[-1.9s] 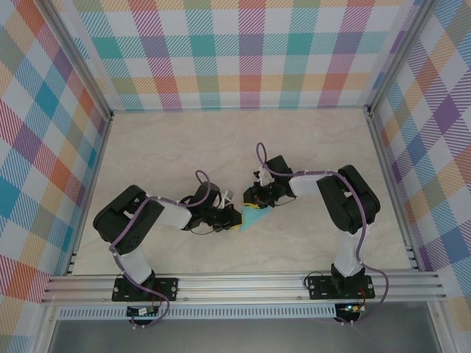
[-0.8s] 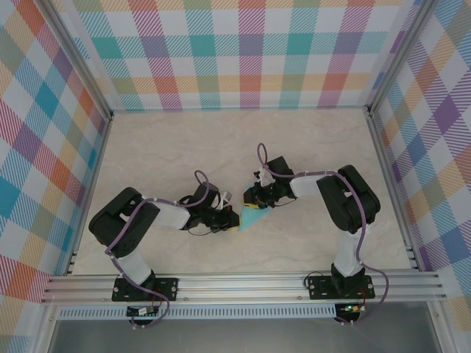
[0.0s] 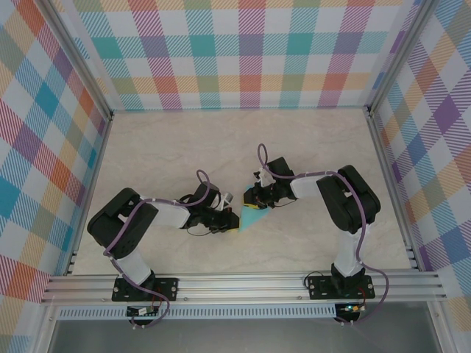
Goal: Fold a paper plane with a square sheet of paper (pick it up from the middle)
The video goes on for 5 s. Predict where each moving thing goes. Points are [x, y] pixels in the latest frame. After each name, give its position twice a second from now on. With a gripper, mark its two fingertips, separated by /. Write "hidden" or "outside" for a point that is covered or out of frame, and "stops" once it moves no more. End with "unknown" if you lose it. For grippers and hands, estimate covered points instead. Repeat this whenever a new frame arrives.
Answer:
robot's left gripper: [239, 227]/[240, 227] [239, 229]/[239, 229] [231, 230]/[234, 230] [245, 215]/[247, 215] [243, 224]/[245, 224] [240, 230]/[242, 229] [233, 237]/[234, 236] [242, 217]/[244, 216] [244, 220]/[244, 220] stops

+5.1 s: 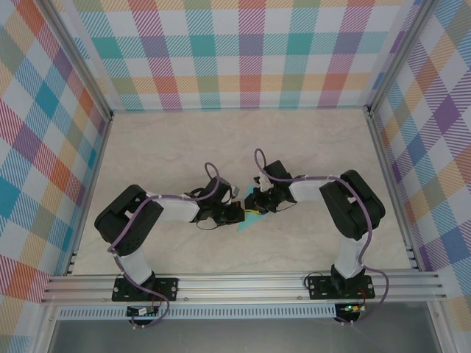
light blue folded paper: [255, 206] [255, 205] [258, 202] [258, 202] [258, 202] [258, 202] [258, 202] [258, 202] [257, 203] [254, 206] [249, 214]
robot's left gripper: [244, 220]/[244, 220] [244, 221]/[244, 221] [246, 219]/[246, 219] [246, 219]/[246, 219] [246, 219]/[246, 219] [246, 219]/[246, 219] [246, 219]/[246, 219] [246, 219]/[246, 219] [246, 219]/[246, 219] [244, 220]/[244, 220] [232, 231]/[235, 231]
robot's right gripper: [244, 209]/[247, 210] [247, 204]/[250, 206] [253, 196]/[256, 197] [259, 186]/[263, 188] [265, 178]/[269, 180] [260, 180]/[263, 182] [248, 208]/[250, 209] [255, 200]/[257, 200] [269, 178]/[271, 179] [256, 181]/[259, 183] [250, 209]/[252, 210]

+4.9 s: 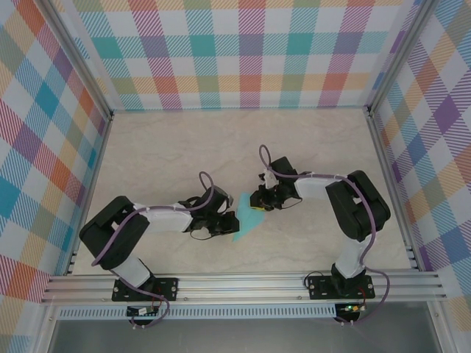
robot's left gripper: [237, 230]/[239, 229] [222, 224]/[229, 222] [230, 221]/[238, 220] stops
robot's right gripper: [250, 206]/[252, 207] [249, 209]/[252, 210] [255, 205]/[261, 207] [260, 217]/[268, 221] [257, 216]/[264, 220] stops

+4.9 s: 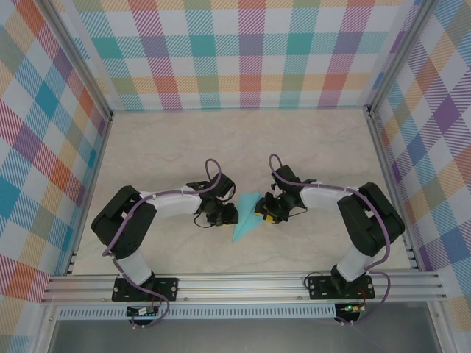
light blue folded paper: [249, 213] [248, 213] [243, 210] [242, 209] [242, 209] [253, 196] [261, 209] [247, 215] stops
robot's left gripper: [231, 223]/[236, 223] [231, 223]/[236, 223] [231, 223]/[236, 223] [231, 223]/[236, 223] [231, 223]/[236, 222] [219, 209]/[226, 208] [186, 211]/[196, 207] [176, 215]/[188, 209] [198, 220]/[210, 215] [216, 220]/[227, 215] [220, 220]/[232, 216]
robot's right gripper: [255, 215]/[262, 219] [254, 214]/[261, 218] [243, 209]/[251, 214] [239, 204]/[246, 208] [241, 211]/[243, 212] [250, 199]/[252, 199] [268, 206]/[270, 206] [237, 221]/[249, 217] [245, 207]/[260, 209] [248, 214]/[253, 216] [254, 219]/[257, 220]

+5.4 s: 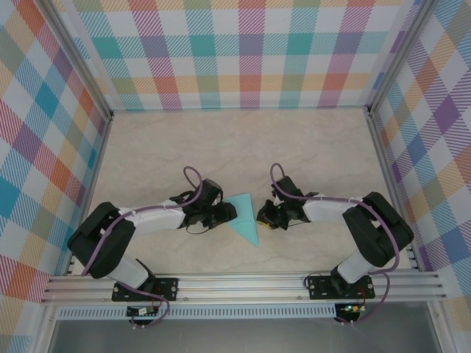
robot's left gripper: [225, 220]/[235, 216] [225, 220]/[235, 216] [224, 219]/[235, 214] [224, 220]/[235, 215] [226, 222]/[237, 217] [233, 221]/[241, 216] [237, 218]/[238, 217] stops
robot's right gripper: [258, 221]/[260, 222] [257, 215]/[260, 216] [249, 216]/[252, 217] [251, 219]/[253, 220] [254, 218]/[256, 220] [254, 217]/[257, 219] [257, 217]/[261, 219] [261, 211]/[268, 213] [248, 238]/[257, 230] [245, 234]/[252, 226] [246, 229]/[250, 225]

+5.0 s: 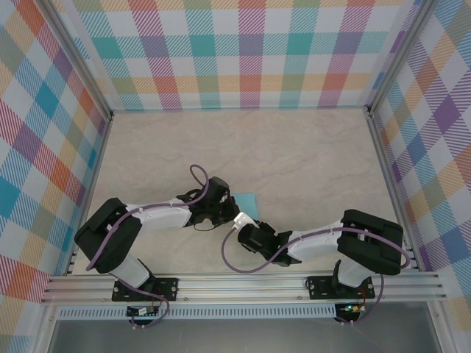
robot's left gripper: [239, 215]/[239, 215] [235, 216]/[238, 214] [217, 209]/[230, 203] [211, 212]/[223, 206] [212, 212]/[224, 206] [213, 213]/[225, 207] [217, 213]/[229, 207] [224, 213]/[235, 207] [238, 211]/[248, 206] [249, 207]/[257, 202] [250, 206]/[258, 202]
robot's right gripper: [246, 229]/[250, 225] [248, 226]/[248, 226] [248, 226]/[248, 226] [249, 225]/[249, 225] [250, 226]/[250, 226] [250, 225]/[251, 225] [252, 223]/[253, 223] [254, 220]/[255, 220] [256, 220]/[257, 220] [256, 222]/[259, 223] [256, 223]/[261, 225]

